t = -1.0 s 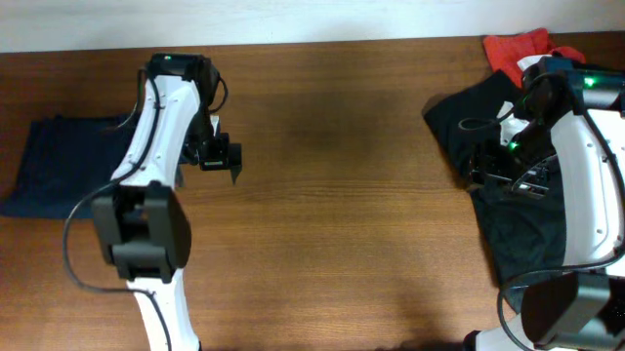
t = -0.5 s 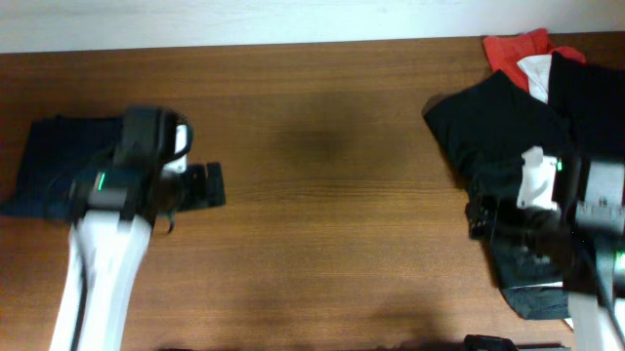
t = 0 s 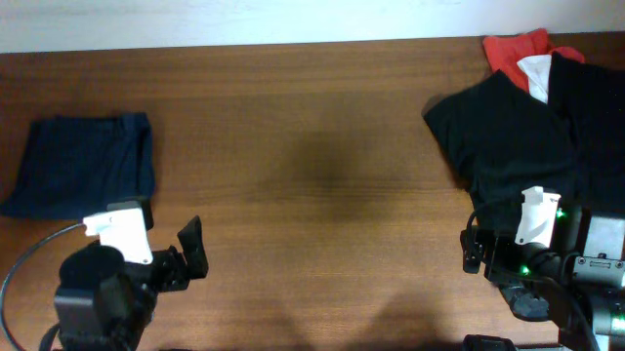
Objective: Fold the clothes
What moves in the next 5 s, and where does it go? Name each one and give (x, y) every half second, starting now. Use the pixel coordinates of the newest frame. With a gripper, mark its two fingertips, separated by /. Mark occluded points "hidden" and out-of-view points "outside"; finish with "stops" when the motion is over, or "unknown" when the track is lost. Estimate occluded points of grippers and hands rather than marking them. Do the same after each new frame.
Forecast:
robot's left gripper: (136, 228)/(198, 221) (136, 232)/(197, 225) (136, 232)/(197, 225) (137, 233)/(198, 225) (137, 233)/(198, 225) (137, 233)/(198, 225) (137, 233)/(198, 225) (131, 251)/(190, 239) (152, 218)/(207, 217) (162, 223)/(214, 223) (162, 223)/(214, 223)
robot's right gripper: (462, 235)/(518, 241) (461, 237)/(517, 242) (475, 236)/(539, 235) (455, 211)/(514, 204) (439, 207)/(492, 202) (435, 214)/(487, 210) stops

